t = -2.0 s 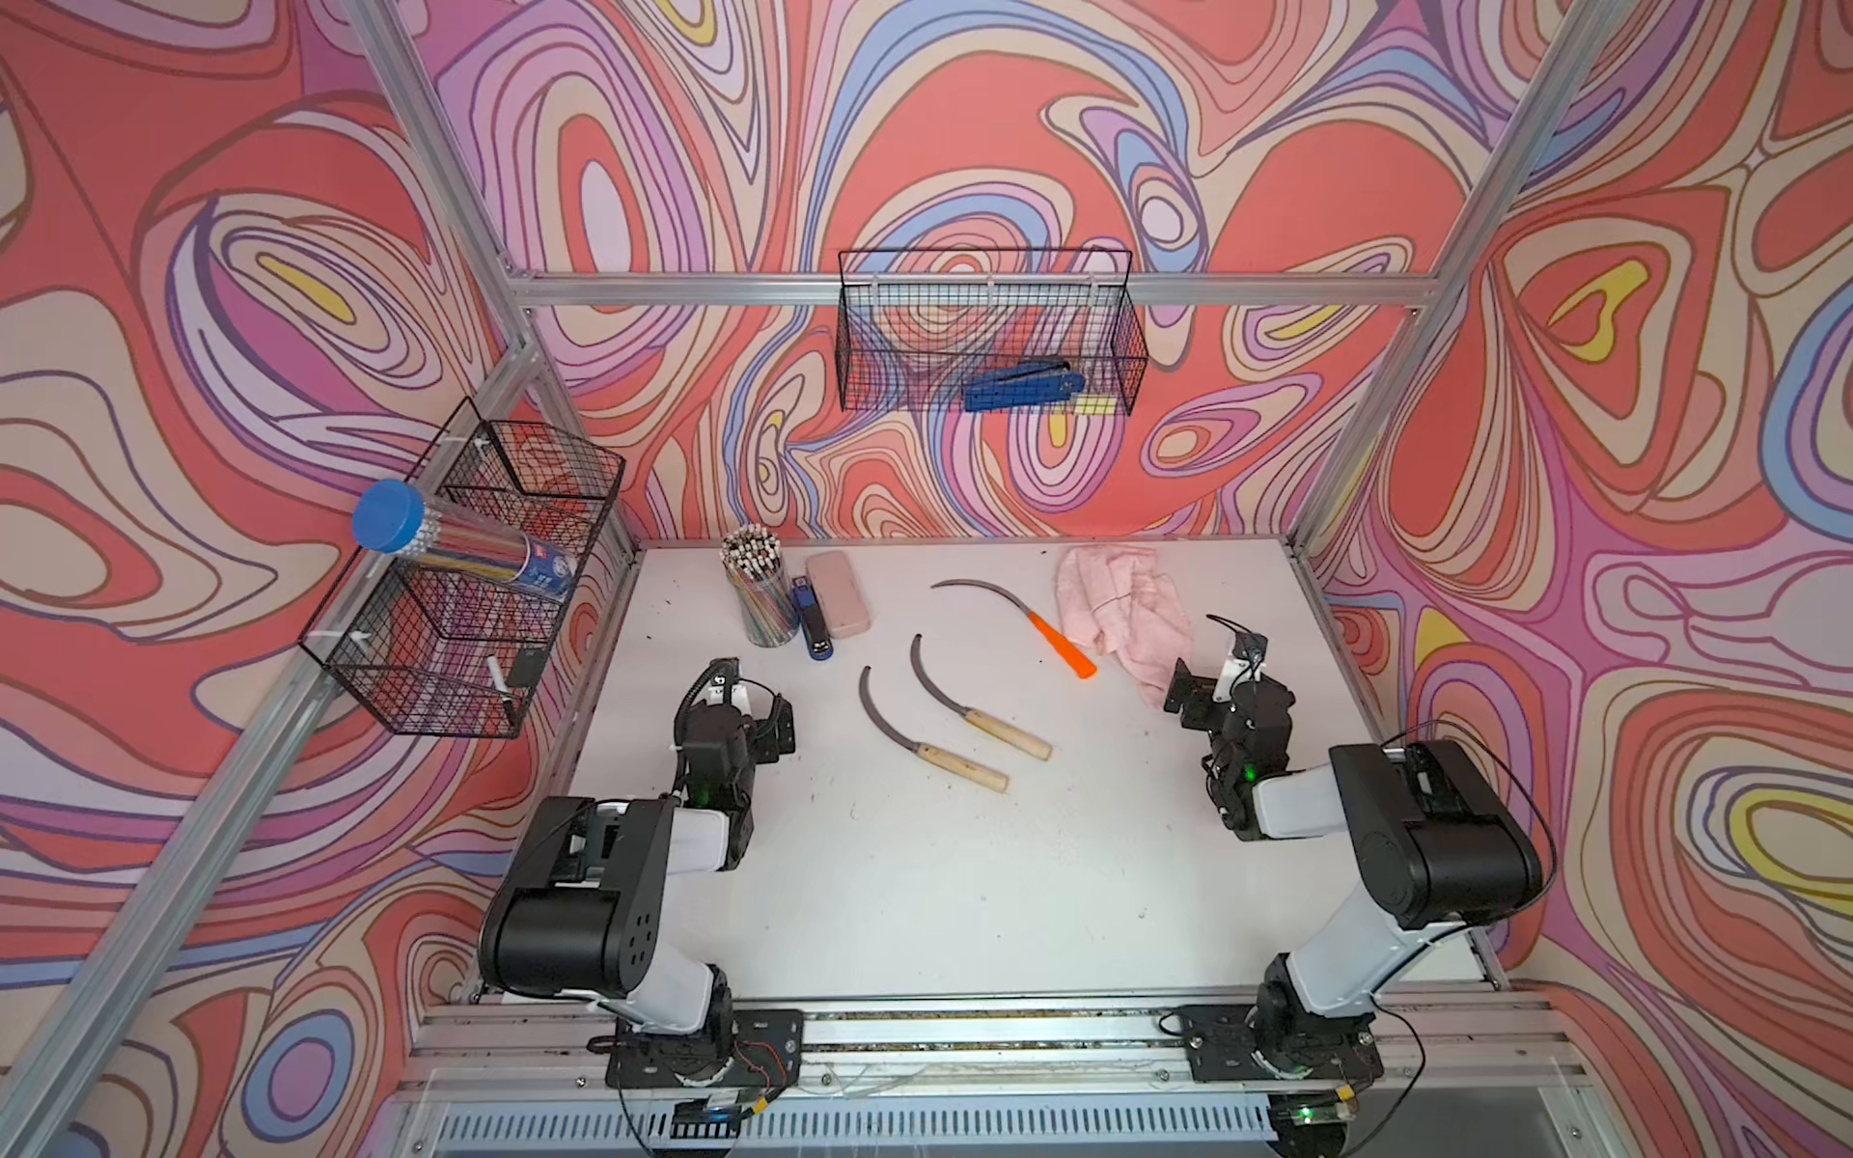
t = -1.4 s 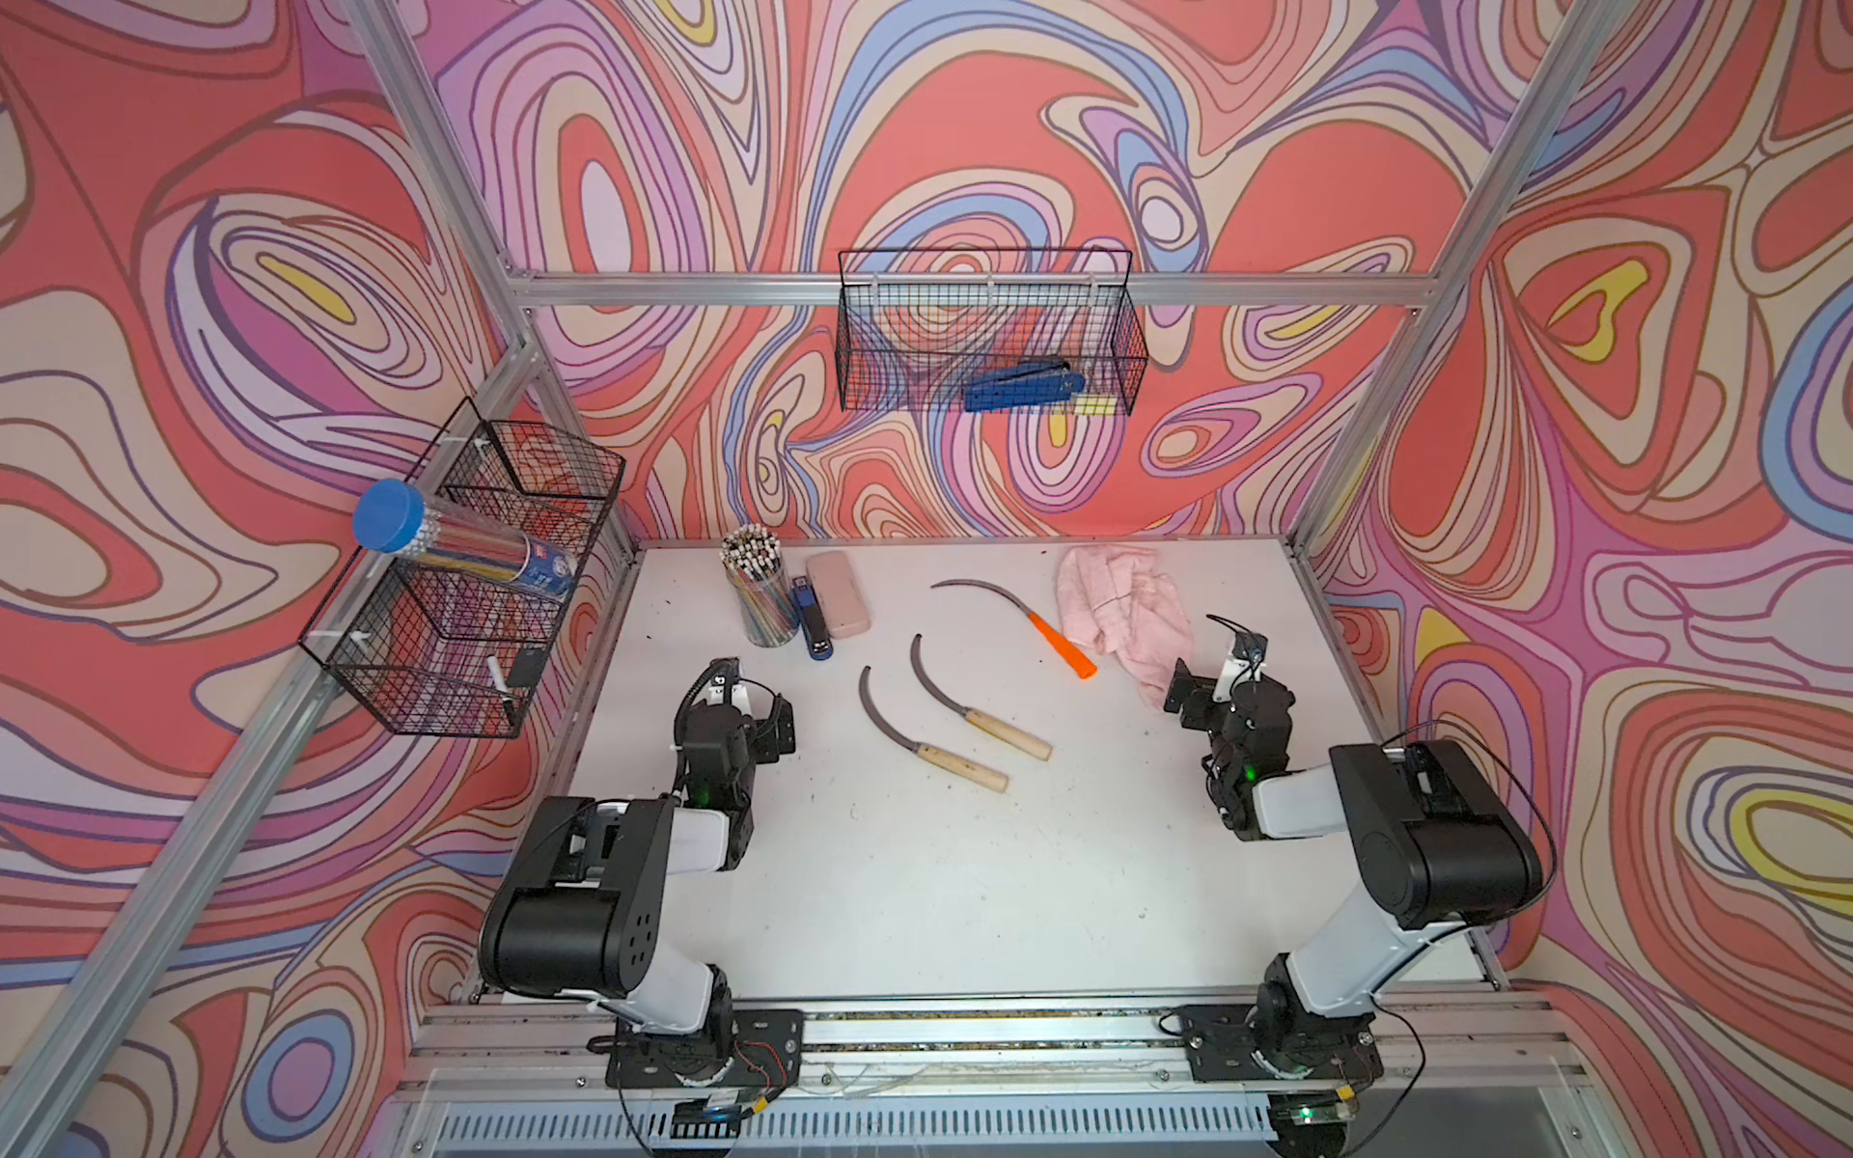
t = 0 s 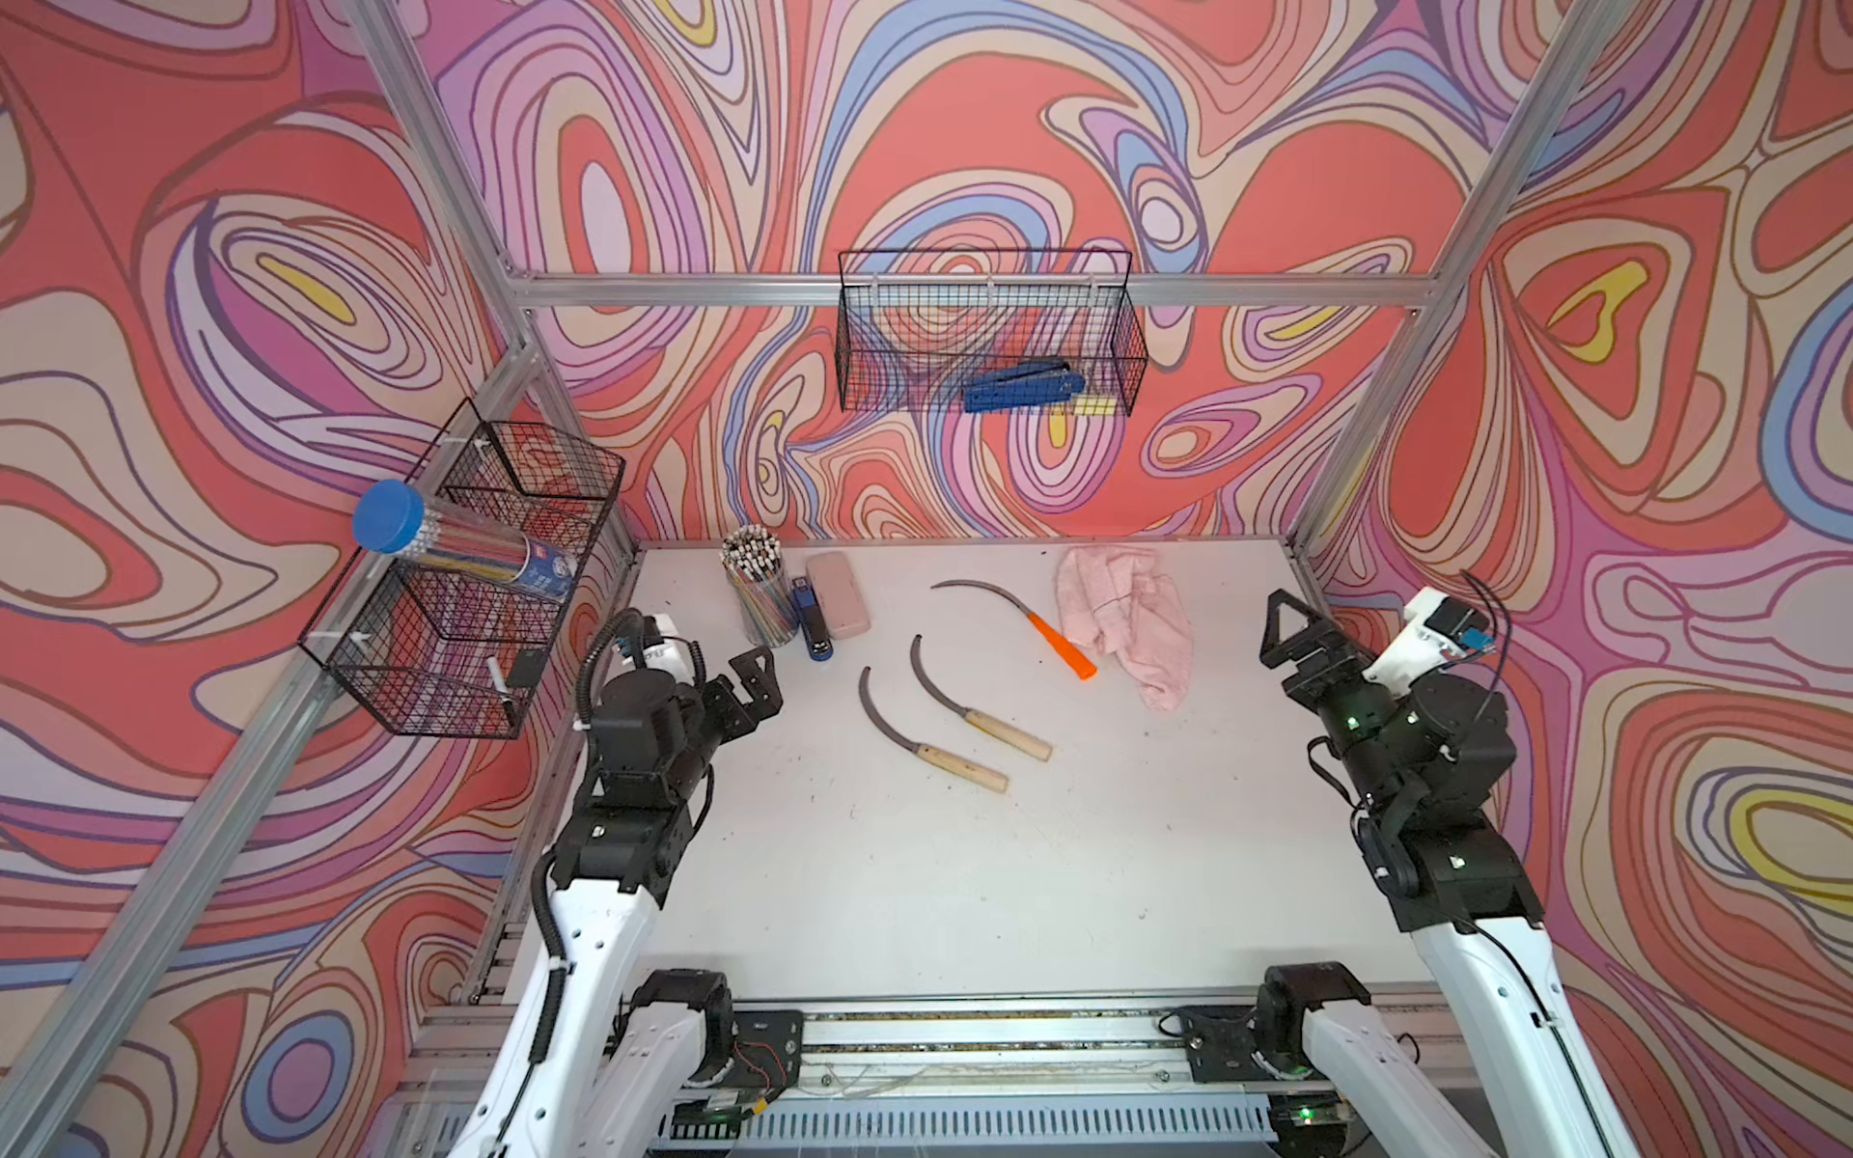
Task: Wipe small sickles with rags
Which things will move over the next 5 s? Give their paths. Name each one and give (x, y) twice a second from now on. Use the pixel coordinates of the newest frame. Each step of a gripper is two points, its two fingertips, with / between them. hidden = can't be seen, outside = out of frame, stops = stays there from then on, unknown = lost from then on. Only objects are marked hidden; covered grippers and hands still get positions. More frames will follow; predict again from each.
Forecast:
robot's left gripper: (698, 682)/(764, 652) (637, 787)/(697, 736) (756, 803)/(815, 765) (860, 801)/(917, 767) (911, 787)/(970, 755) (948, 795)/(1002, 769) (952, 800)/(1004, 776) (927, 820)/(970, 802) stops
robot's right gripper: (1274, 594)/(1327, 632) (1228, 660)/(1277, 694) (1225, 693)/(1272, 726) (1226, 709)/(1270, 741) (1210, 709)/(1252, 738) (1207, 708)/(1249, 736) stops

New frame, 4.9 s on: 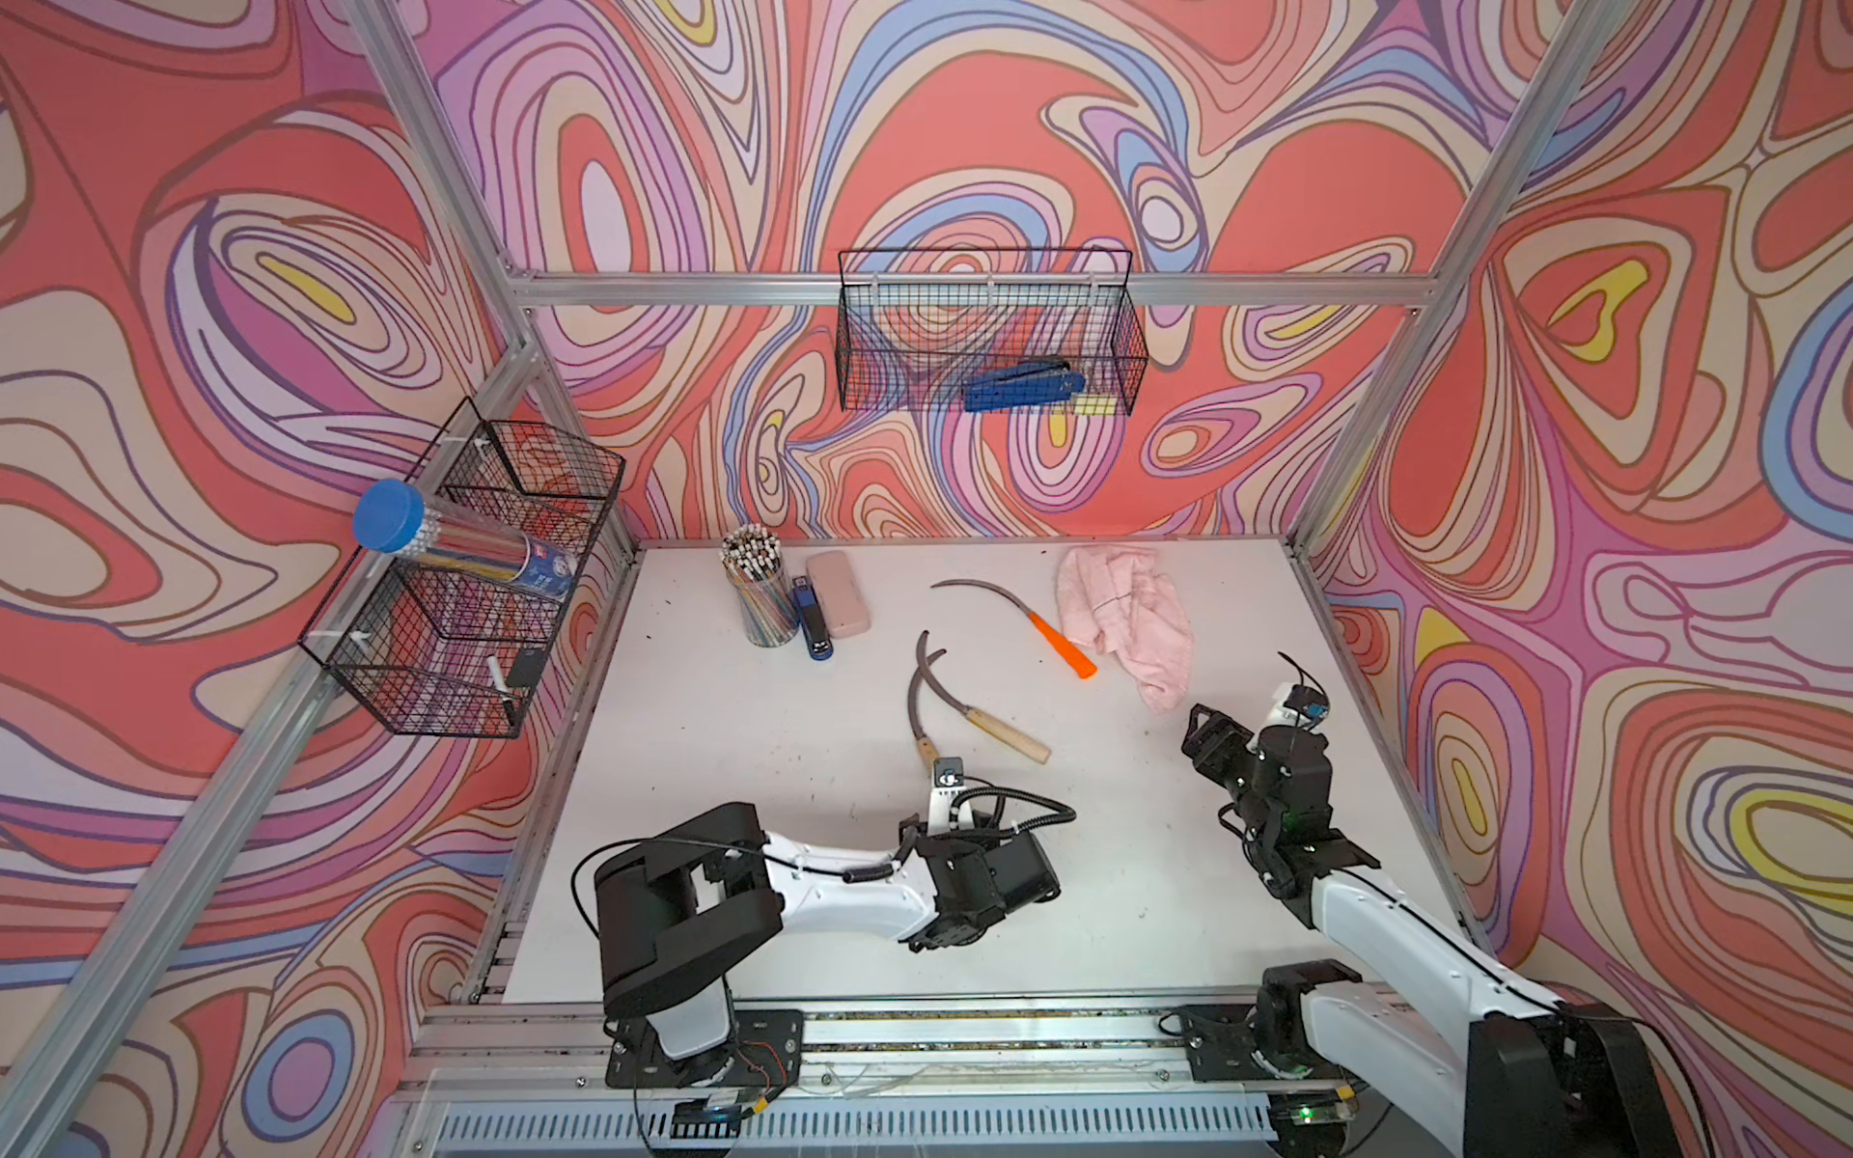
wooden-handled sickle: (926, 741) (929, 744) (927, 742) (926, 741) (924, 741) (915, 741) (908, 730) (861, 694) (880, 675) (893, 663) (899, 674)
wooden-handled sickle: (979, 712) (979, 712) (979, 712) (979, 712) (979, 712) (979, 712) (1019, 694) (1067, 677) (1077, 677) stops
pink rag: (1129, 617) (1129, 617) (1129, 617) (1129, 617) (1129, 617) (1129, 617) (1129, 617) (1129, 619) (1127, 628) (1123, 637) (1106, 649)
robot's left gripper: (920, 817)/(972, 815) (945, 808)/(988, 802) (926, 814)/(964, 807) (926, 816)/(957, 810) (932, 815)/(950, 811) (920, 809)/(934, 806) (895, 776)/(912, 778) (837, 767)/(854, 767) (852, 741)/(870, 743) (860, 741)/(878, 743) (867, 746)/(884, 750)
robot's right gripper: (1196, 709)/(1239, 735) (1195, 709)/(1238, 735) (1194, 706)/(1238, 731) (1194, 706)/(1237, 731) (1194, 706)/(1237, 731) (1186, 702)/(1238, 731) (1157, 608)/(1214, 641) (1134, 585)/(1193, 614) (1099, 587)/(1156, 606) (1084, 604)/(1100, 609) (1129, 583)/(1135, 584)

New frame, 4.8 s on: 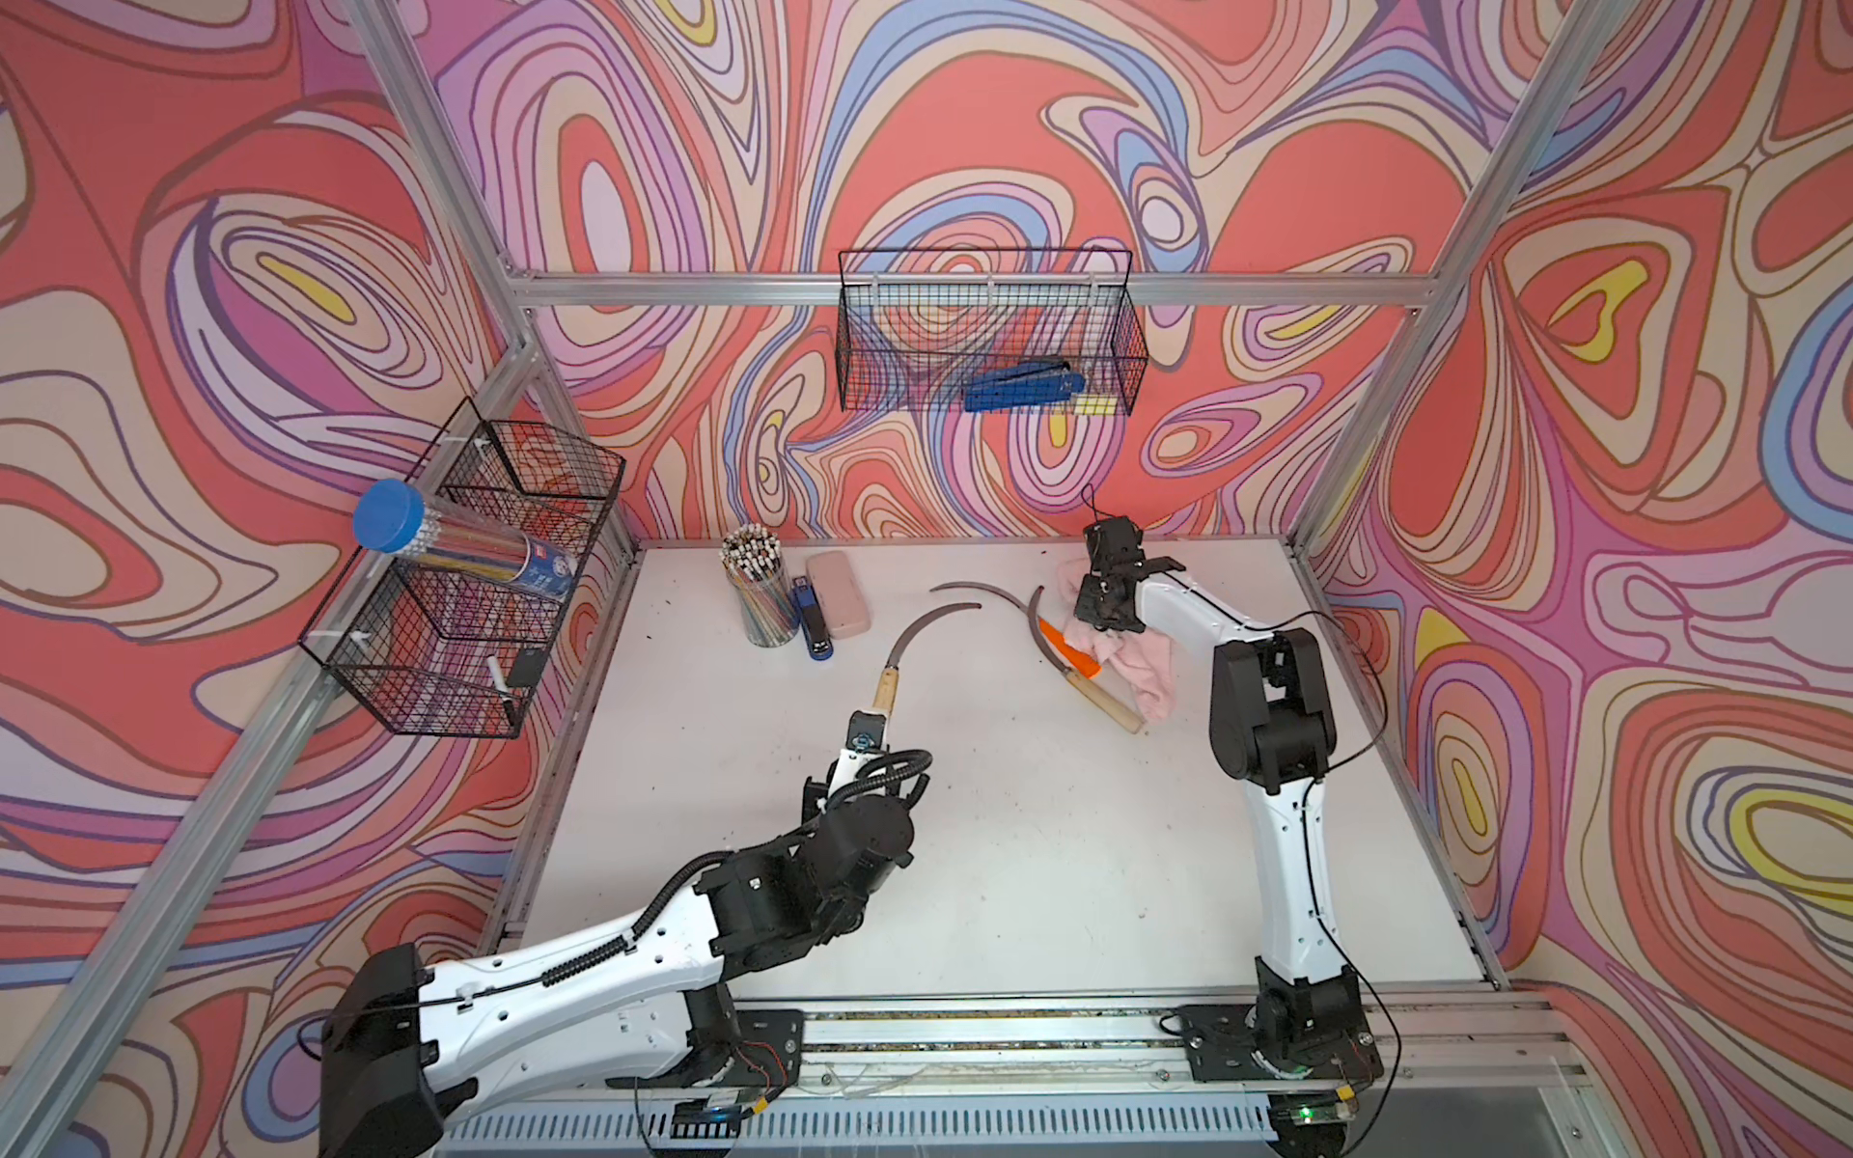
wooden-handled sickle: (898, 666) (901, 687) (909, 709) (929, 730) (930, 741) (920, 742) stops
pink rag: (1118, 646) (1089, 654) (1058, 677) (1011, 739) (958, 761) (926, 773) (917, 768) (941, 757) (918, 792) (932, 780) (943, 767)
robot's left gripper: (865, 743)/(882, 747) (868, 747)/(885, 751) (872, 781)/(887, 787) (893, 789)/(907, 797) (903, 788)/(917, 796) (886, 782)/(900, 788) stops
robot's right gripper: (1104, 609)/(1110, 611) (1148, 558)/(1155, 560) (1079, 647)/(1087, 647) (1002, 734)/(1009, 732) (938, 763)/(944, 761) (895, 769)/(901, 767) (885, 759)/(891, 757) (925, 736)/(931, 735) (885, 799)/(892, 796) (904, 770)/(909, 769) (911, 754)/(916, 753)

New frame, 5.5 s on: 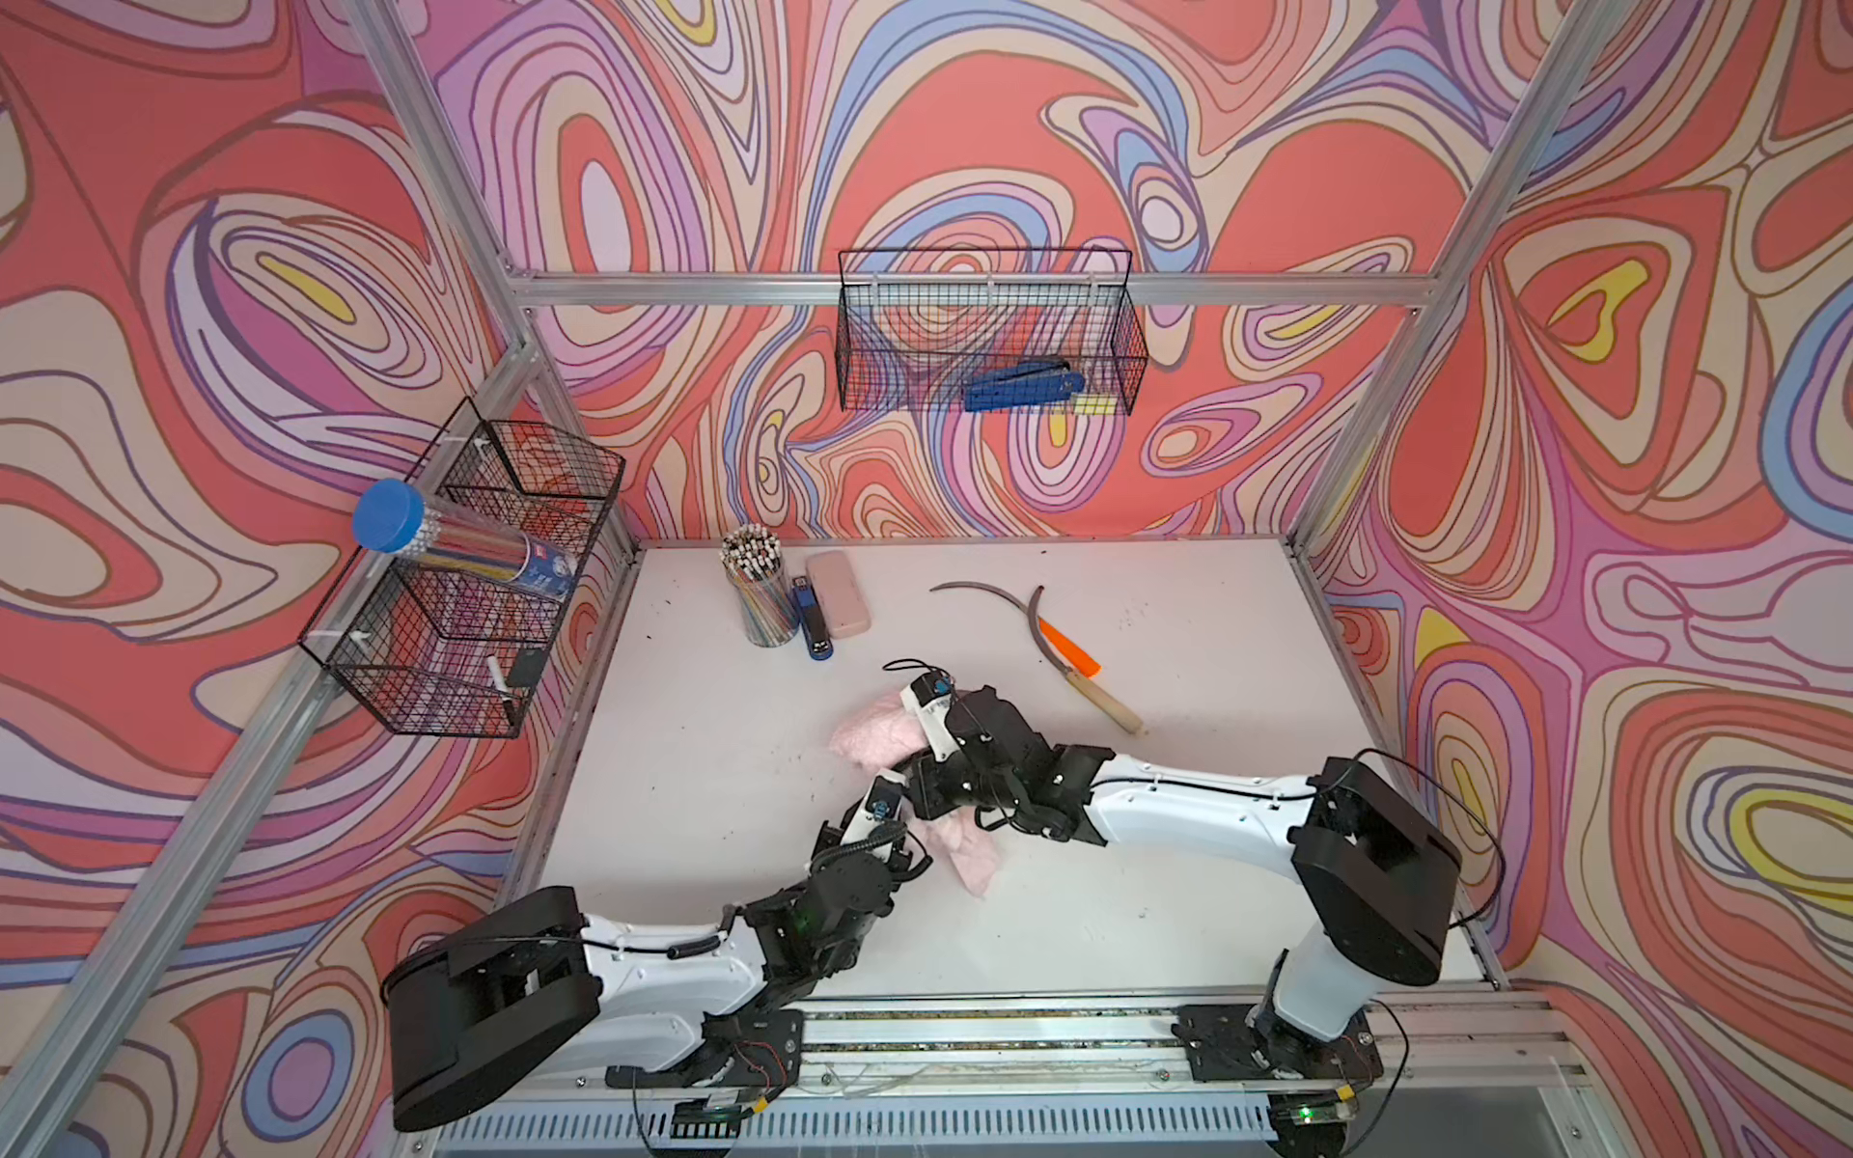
pink rag: (924, 782) (934, 762) (910, 770) (927, 764) (957, 750) (985, 696) (940, 690) (877, 698) (874, 675) (929, 685) (939, 698)
robot's right gripper: (888, 775)/(894, 773) (902, 737)/(908, 736) (871, 765)/(876, 763) (883, 751)/(888, 749) (936, 734)/(941, 733) (987, 685)/(994, 684) (897, 627)/(903, 625) (873, 707)/(878, 704) (884, 679)/(889, 677) (972, 675)/(978, 673) (927, 692)/(933, 690)

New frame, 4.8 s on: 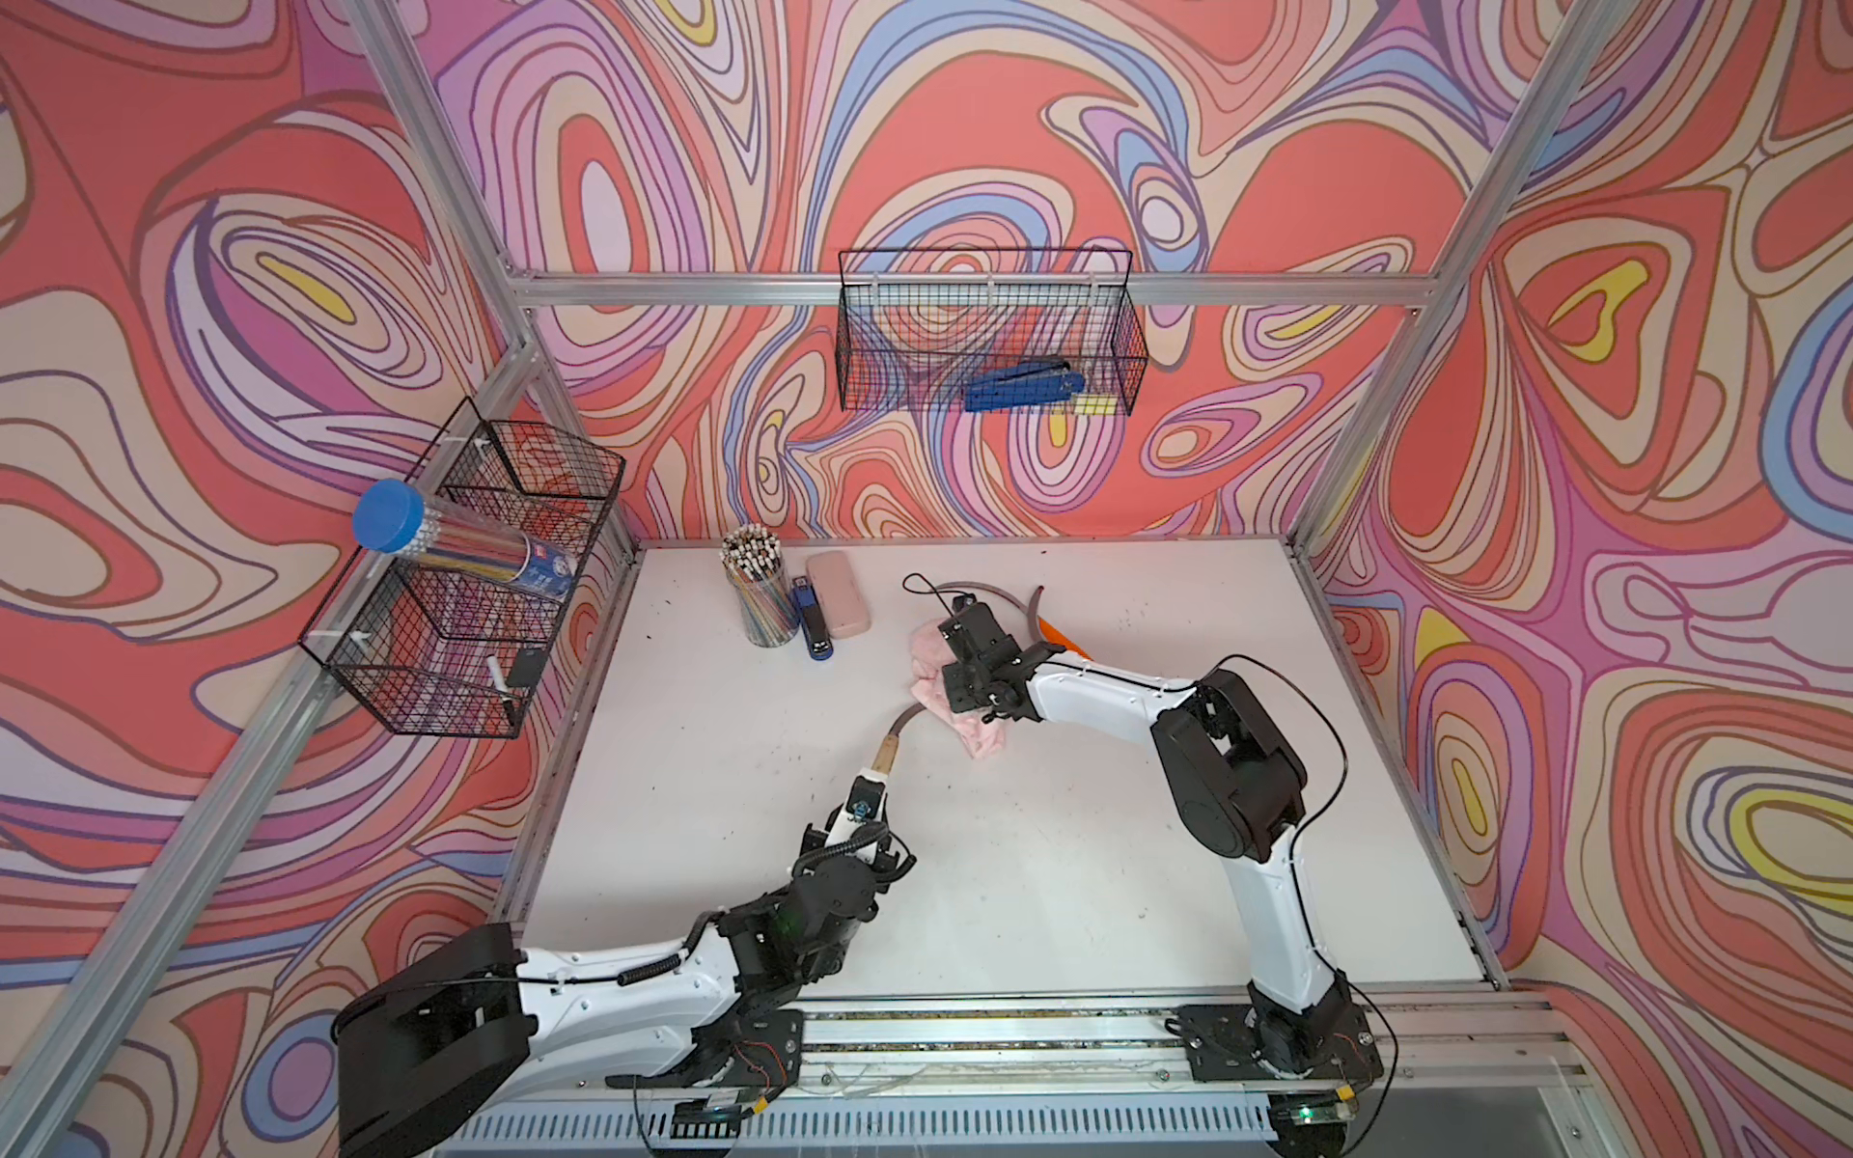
pink rag: (961, 692) (906, 706) (941, 695) (967, 688) (953, 698) (917, 712) (937, 681) (946, 691) (907, 718) (935, 698) (922, 710)
robot's right gripper: (964, 680)/(970, 678) (891, 705)/(898, 702) (947, 688)/(953, 686) (992, 675)/(998, 673) (966, 685)/(972, 683) (882, 706)/(888, 703) (949, 678)/(954, 676) (960, 683)/(966, 682) (882, 717)/(888, 713) (938, 699)/(943, 697) (954, 693)/(959, 692)

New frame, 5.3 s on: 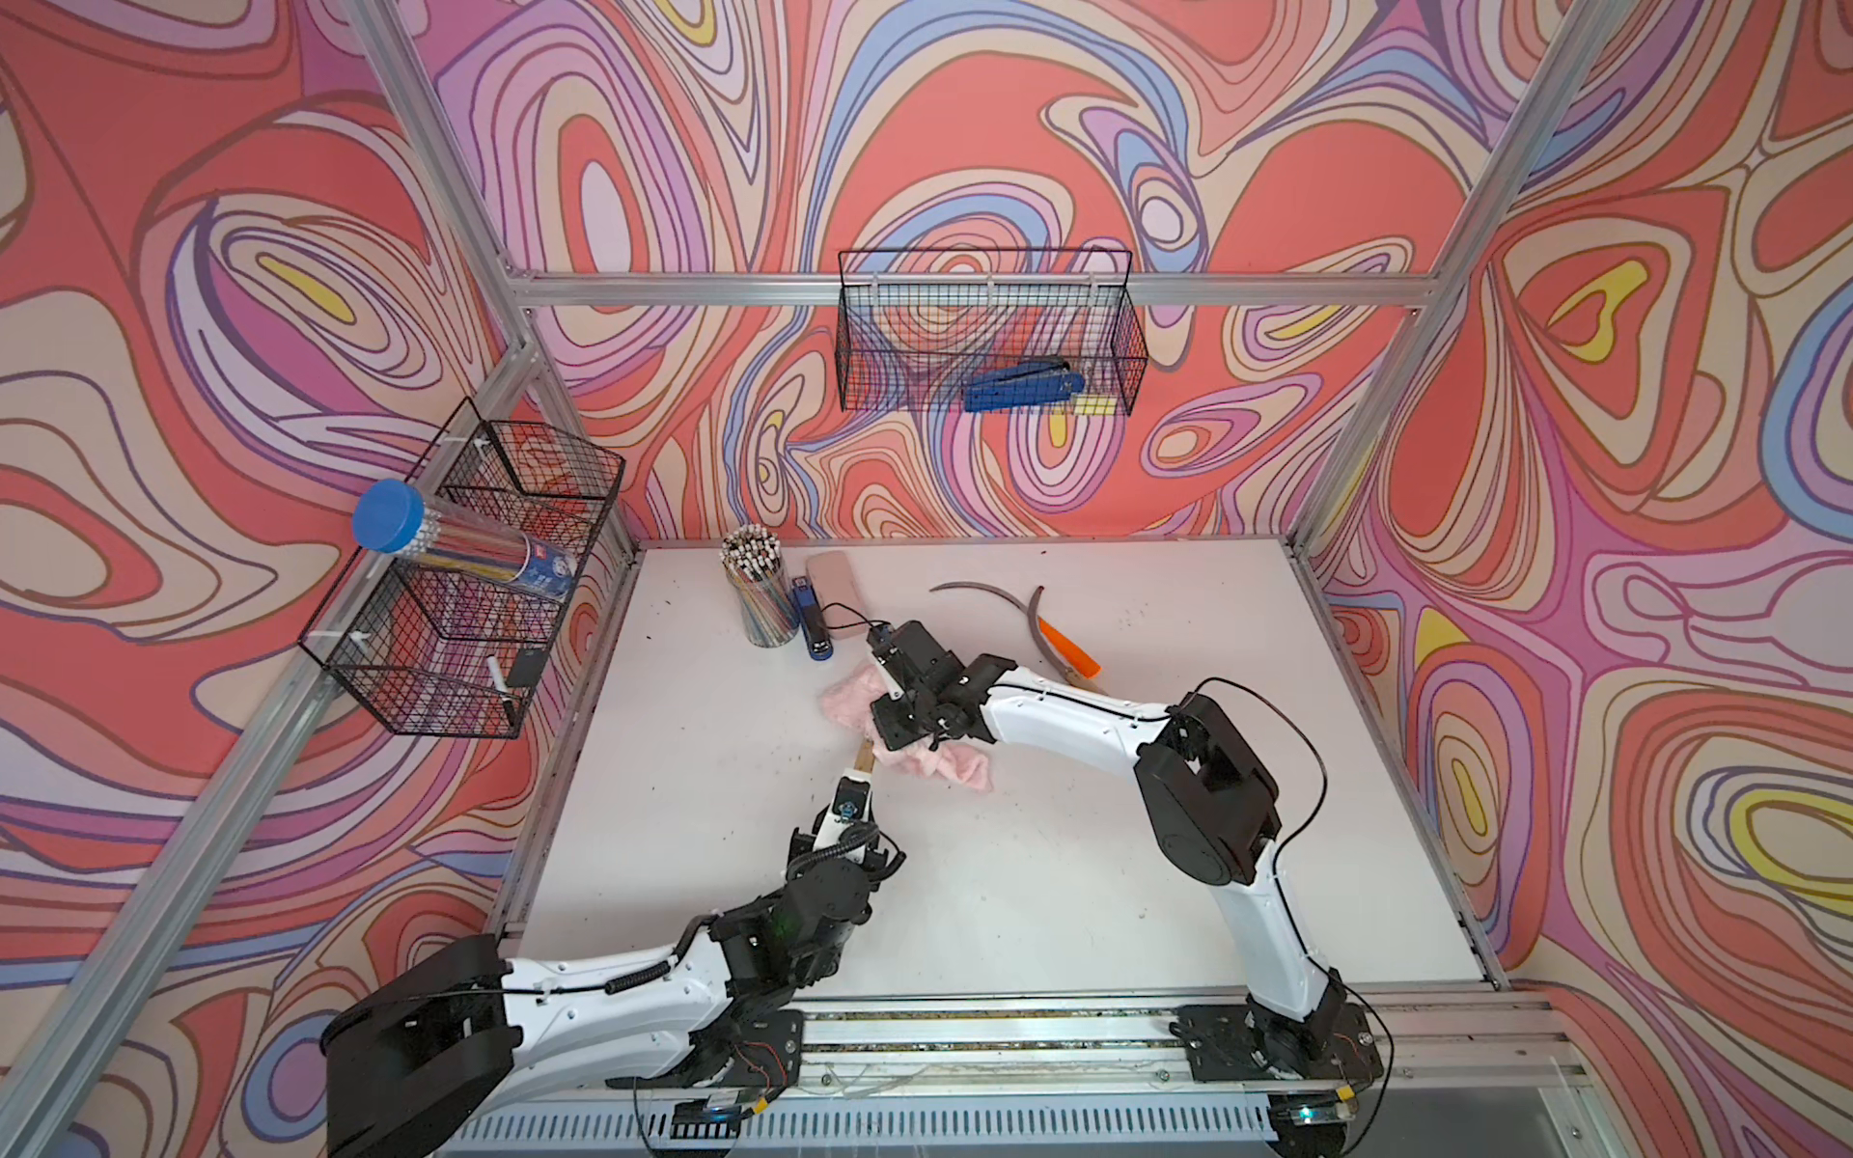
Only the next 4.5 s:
wooden-handled sickle: (877, 738) (880, 738) (880, 735) (886, 735) (899, 733) (891, 730) (886, 727) (903, 730) (916, 735) (918, 735)
pink rag: (906, 724) (925, 706) (976, 685) (983, 686) (1058, 690) (1048, 724) (1014, 751) (1012, 761) (1003, 755) (982, 732)
robot's left gripper: (851, 787)/(866, 792) (851, 788)/(867, 792) (851, 788)/(867, 792) (849, 790)/(865, 794) (875, 779)/(891, 780) (820, 780)/(832, 772) (852, 782)/(862, 774) (865, 787)/(875, 780) stops
robot's right gripper: (886, 719)/(891, 716) (936, 683)/(942, 681) (992, 675)/(998, 674) (959, 669)/(966, 667) (1064, 674)/(1072, 673) (1060, 699)/(1067, 698) (1013, 734)/(1020, 732) (1002, 745)/(1009, 743) (988, 725)/(994, 725) (921, 700)/(927, 699)

